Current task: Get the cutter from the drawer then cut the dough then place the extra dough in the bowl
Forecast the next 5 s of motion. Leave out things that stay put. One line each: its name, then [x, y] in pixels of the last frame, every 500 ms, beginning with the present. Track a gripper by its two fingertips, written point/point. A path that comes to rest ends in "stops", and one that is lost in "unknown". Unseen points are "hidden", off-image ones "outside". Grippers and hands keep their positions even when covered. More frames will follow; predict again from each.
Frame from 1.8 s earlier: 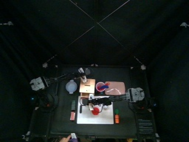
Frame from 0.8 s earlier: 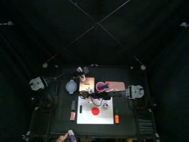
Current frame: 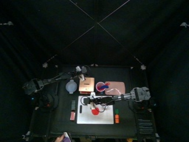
round metal cutter: [105, 106] hidden hidden hidden hidden hidden hidden hidden hidden hidden [95, 111]
left gripper: [86, 79]/[83, 81] [84, 76]/[86, 80] [84, 91]/[84, 96] [84, 96]/[85, 100] [87, 104]/[87, 107] [86, 104]/[86, 108] [86, 104]/[85, 108] [85, 105]/[85, 108] [86, 105]/[85, 108] [86, 105]/[86, 108] [88, 105]/[88, 109]
right gripper: [92, 98]/[92, 102] [102, 100]/[101, 105] [105, 103]/[105, 108] [105, 103]/[105, 109] [105, 104]/[105, 109] [102, 105]/[102, 110] [98, 106]/[98, 111] [96, 107]/[96, 112] [95, 108]/[96, 113] [95, 107]/[96, 113] [98, 107]/[99, 113]

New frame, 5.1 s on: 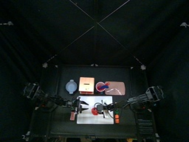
left gripper: [89, 105]/[89, 109] [91, 105]/[90, 109] [92, 106]/[91, 110] [93, 107]/[92, 112] [93, 108]/[92, 112] [94, 108]/[93, 112] [94, 108]/[93, 112] [94, 108]/[93, 112] stops

